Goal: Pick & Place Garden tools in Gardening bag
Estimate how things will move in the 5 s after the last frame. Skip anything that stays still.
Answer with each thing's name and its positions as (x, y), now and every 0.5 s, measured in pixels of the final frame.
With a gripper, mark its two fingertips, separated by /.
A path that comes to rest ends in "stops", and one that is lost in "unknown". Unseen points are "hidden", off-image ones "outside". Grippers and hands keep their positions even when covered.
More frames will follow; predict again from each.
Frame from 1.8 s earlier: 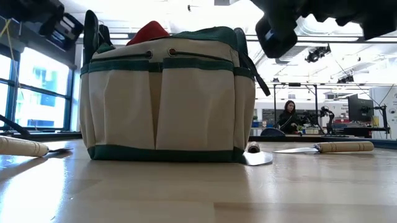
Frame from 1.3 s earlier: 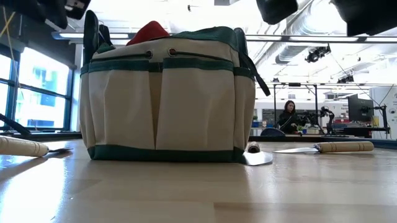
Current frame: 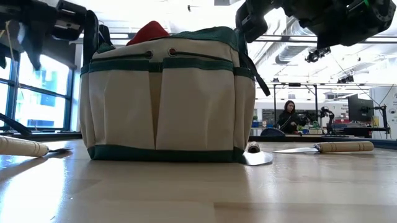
robot's left gripper: (42, 51)/(14, 48) (37, 50)/(9, 42) (47, 52)/outside (56, 50)/outside (41, 46)/outside (49, 68)/outside (47, 79)/outside (37, 85)/outside (30, 113)/outside (49, 128)/outside (47, 128)/outside

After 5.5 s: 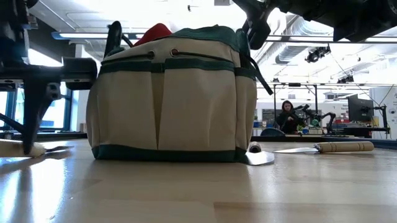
narrow trowel with wooden handle: (31, 149) (8, 149) (3, 133) (18, 99) (39, 59) (59, 22) (68, 3) (92, 4) (110, 3) (127, 2) (136, 2)
robot's left gripper: (31, 147)/outside (13, 153)/outside (5, 138)/outside (34, 91)/(20, 92) (77, 13)/(67, 9) outside outside outside outside outside outside

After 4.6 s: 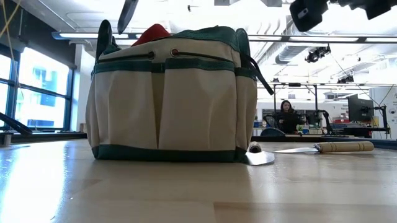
narrow trowel with wooden handle: (131, 2) (138, 2) (147, 2) (159, 2) (154, 2) (127, 2) (147, 4) (152, 7) (146, 9) (142, 17) (139, 33)
robot's right gripper: outside outside outside outside/(298, 2) outside/(298, 2) outside/(299, 3) outside outside stops

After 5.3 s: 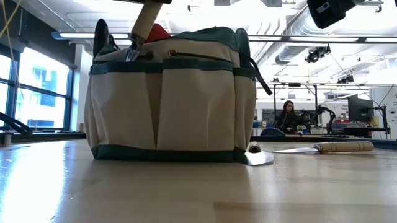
narrow trowel with wooden handle: (137, 42) (132, 57) (125, 63) (120, 63) (120, 63) (122, 63) stops
robot's left gripper: outside (156, 14)/(161, 13) (149, 36)/(157, 35) (153, 21)/(162, 19) outside outside outside outside outside (146, 14)/(146, 14) (140, 33)/(140, 33)
robot's right gripper: outside outside outside outside outside outside (311, 9)/(293, 22) (283, 21)/(283, 21) (267, 48)/(267, 48) (251, 76)/(251, 76) (245, 73)/(245, 73)

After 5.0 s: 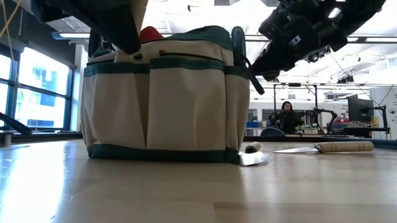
beige and green gardening bag: (166, 95) (166, 95) (167, 95) (172, 96) (179, 96) (195, 98) (208, 100) (217, 100) (222, 99) (220, 98) (218, 98)
narrow trowel with wooden handle: (125, 63) (126, 63) (126, 63) (134, 64) (143, 64) (159, 71) (170, 80) (180, 87) (185, 92) (173, 89) (174, 89)
wide trowel with wooden handle: (252, 155) (252, 155) (252, 155) (255, 155) (257, 154) (263, 155) (266, 156) (267, 156) (268, 156) (272, 157) (272, 157)
robot's left gripper: (140, 33)/(140, 33) (117, 35)/(117, 35) (95, 115)/(95, 115) (107, 120)/(107, 120) (97, 117)/(97, 117) (111, 116)/(111, 116) (111, 109)/(111, 109) (119, 110)/(119, 110) (109, 108)/(109, 108) (90, 106)/(90, 106) (106, 85)/(106, 85)
robot's right gripper: (245, 73)/(245, 73) (236, 89)/(236, 89) (229, 92)/(229, 92) (234, 86)/(234, 86) (238, 79)/(238, 79) (247, 78)/(247, 78) (254, 82)/(254, 82) (261, 78)/(261, 78) (255, 61)/(255, 61) (264, 37)/(264, 37) (266, 79)/(266, 79)

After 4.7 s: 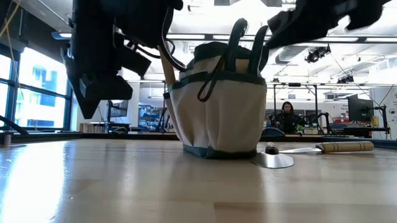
narrow trowel with wooden handle: (173, 89) (174, 89) (174, 89) (174, 89) (176, 89) (184, 91) (193, 94) stops
robot's left gripper: (90, 106)/(90, 106) (124, 73)/(124, 73) (114, 62)/(114, 62) (164, 84)/(164, 84) (176, 112)/(176, 112) (180, 96)/(180, 96) (176, 98)/(176, 98) (162, 77)/(162, 77) (129, 61)/(129, 61) (117, 27)/(117, 27) (124, 21)/(124, 21)
robot's right gripper: (266, 48)/(266, 48) (265, 83)/(265, 83) (271, 97)/(271, 97) (259, 99)/(259, 99) (257, 113)/(257, 113) (261, 96)/(261, 96) (266, 87)/(266, 87) (268, 82)/(268, 82) (295, 65)/(294, 65) (315, 86)/(305, 86) (329, 101)/(320, 105)

